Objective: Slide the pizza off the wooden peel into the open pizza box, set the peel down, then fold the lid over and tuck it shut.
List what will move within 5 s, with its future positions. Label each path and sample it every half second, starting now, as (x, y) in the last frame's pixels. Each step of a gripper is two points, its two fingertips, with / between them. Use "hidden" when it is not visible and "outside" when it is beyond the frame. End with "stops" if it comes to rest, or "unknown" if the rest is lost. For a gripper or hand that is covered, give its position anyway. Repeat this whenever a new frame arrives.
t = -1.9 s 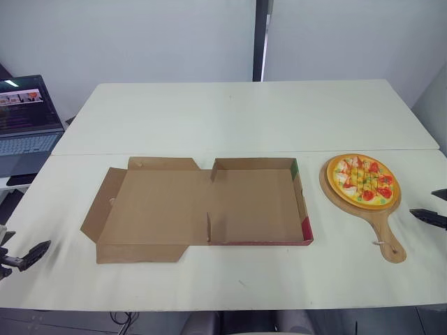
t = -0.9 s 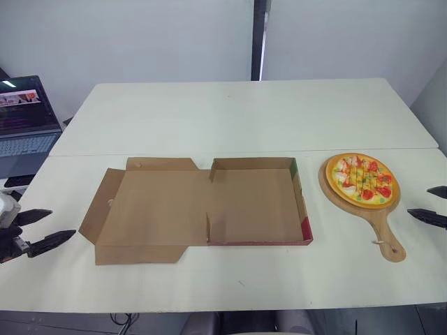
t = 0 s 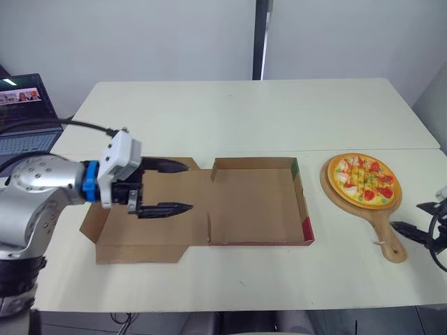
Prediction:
round pizza: (364, 181) (364, 181) (360, 179) (356, 169) (353, 154) (349, 138) (312, 140) (274, 147) (269, 159) (253, 193) (247, 209)
wooden pizza peel: (365, 197) (365, 197) (362, 195) (360, 185) (357, 168) (355, 151) (320, 149) (284, 152) (282, 154) (287, 147) (316, 129)
left gripper: (190, 168)/(193, 207) (225, 163)/(222, 207) (228, 160)/(227, 205) (222, 159)/(222, 204) (210, 160)/(211, 203) (197, 160)/(200, 202) (180, 172)/(182, 213) (166, 183)/(168, 225) (172, 183)/(174, 227) (174, 182)/(175, 226) (176, 181)/(178, 226)
right gripper: (416, 205)/(390, 223) (391, 216)/(371, 228) (384, 219)/(371, 225) (382, 210)/(372, 214) (385, 191)/(375, 198) (388, 173)/(377, 181) (359, 164)/(351, 176) (330, 157)/(325, 173) (328, 153)/(324, 170) (333, 146)/(330, 163) (364, 133)/(357, 150)

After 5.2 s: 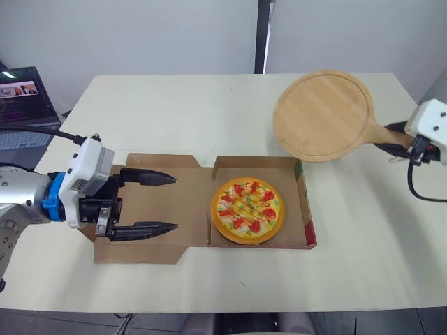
wooden pizza peel: (335, 119) (367, 150) (384, 175) (387, 183) stops
left gripper: (177, 181)/(179, 225) (187, 169)/(190, 215) (199, 161)/(203, 207) (205, 161)/(208, 208) (181, 166)/(192, 203) (151, 170)/(171, 197) (112, 211)/(129, 223) (107, 260)/(101, 277) (113, 262)/(110, 283) (112, 248)/(116, 271) (112, 243)/(117, 266)
right gripper: (383, 127)/(374, 144) (404, 174)/(390, 183) (407, 200)/(397, 204) (417, 205)/(402, 208) (390, 182)/(374, 194) (354, 155)/(339, 178) (302, 140)/(296, 176) (262, 164)/(268, 204) (245, 167)/(255, 209) (235, 156)/(243, 199) (234, 154)/(241, 197)

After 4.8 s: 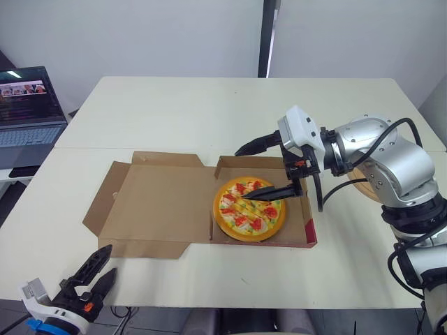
round pizza: (247, 209) (247, 209) (247, 209) (247, 209) (247, 209) (249, 209) (249, 204) (247, 198) (238, 196) (230, 194) (223, 192)
cardboard pizza box: (199, 207) (199, 207) (199, 207) (199, 206) (197, 203) (196, 201) (193, 180) (207, 166) (213, 164) (218, 162) (219, 158)
left gripper: (112, 244)/(117, 267) (112, 241)/(117, 264) (111, 235)/(119, 257) (113, 227)/(121, 248) (118, 233)/(121, 241) (119, 234)/(121, 238) (124, 197)/(125, 200) (150, 170)/(151, 173) (155, 154)/(155, 157) (160, 138)/(160, 141) (159, 125)/(159, 128)
right gripper: (234, 154)/(241, 197) (235, 154)/(242, 196) (235, 156)/(244, 198) (236, 156)/(244, 199) (236, 156)/(244, 200) (237, 154)/(244, 196) (270, 137)/(265, 158) (301, 138)/(305, 157) (298, 158)/(301, 171) (295, 177)/(297, 185) (294, 194)/(296, 198)

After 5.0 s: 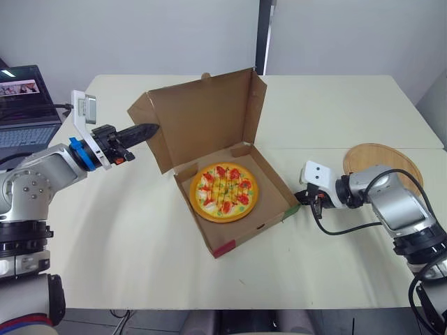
round pizza: (223, 192) (216, 188) (211, 185) (211, 184) (217, 183) (236, 181) (247, 181) (248, 182) (248, 184) stops
cardboard pizza box: (219, 158) (216, 160) (215, 162) (215, 160) (221, 155) (243, 149) (257, 152) (259, 164) (257, 181) (257, 192) (256, 194)
left gripper: (159, 125)/(159, 128) (164, 122)/(164, 125) (168, 119)/(167, 122) (168, 118)/(167, 120) (175, 115)/(174, 118) (198, 109)/(197, 112) (212, 111)/(212, 113) (215, 125)/(215, 128) (211, 146)/(212, 149) (205, 167)/(205, 171) (203, 177)/(203, 180)
right gripper: (294, 194)/(296, 198) (288, 197)/(289, 200) (281, 168)/(275, 176) (277, 119)/(261, 129) (275, 115)/(273, 117) (295, 111)/(293, 114) (308, 116)/(306, 119) (311, 131)/(309, 133) (311, 158)/(310, 161) (312, 187)/(311, 190) (314, 188)/(310, 197)

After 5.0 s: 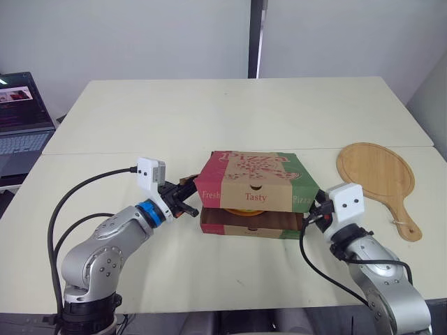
left gripper: (203, 177)/(203, 180) (205, 179)/(206, 182) (207, 184)/(208, 188) (175, 169)/(185, 179) (191, 170)/(199, 178) (221, 175)/(224, 181) (241, 181)/(241, 185) (247, 187)/(248, 191) stops
right gripper: (314, 188)/(310, 197) (351, 172)/(338, 181) (312, 169)/(308, 173) (300, 171)/(299, 174) (305, 180)/(304, 183) (310, 192)/(309, 195) (310, 202)/(310, 205) (302, 210)/(301, 215) (311, 214)/(310, 218) (310, 204)/(305, 236) (295, 193)/(287, 230)

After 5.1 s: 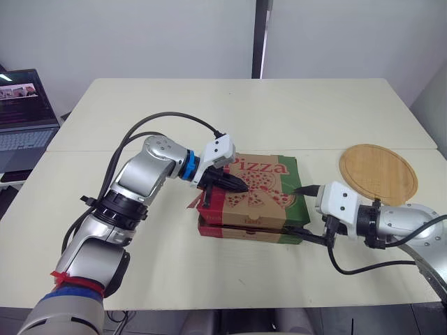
left gripper: (248, 186)/(249, 190) (246, 190)/(247, 193) (245, 191)/(245, 194) (244, 191)/(244, 195) (236, 193)/(236, 197) (218, 196)/(218, 199) (200, 199)/(200, 202) (199, 201)/(199, 204) (209, 198)/(209, 201) (210, 194)/(210, 198) (212, 195)/(212, 199)
right gripper: (292, 191)/(283, 228) (291, 189)/(282, 223) (283, 192)/(276, 218) (276, 195)/(270, 212) (270, 198)/(266, 209) (266, 202)/(264, 210) (263, 205)/(261, 210) (260, 207)/(259, 211) stops

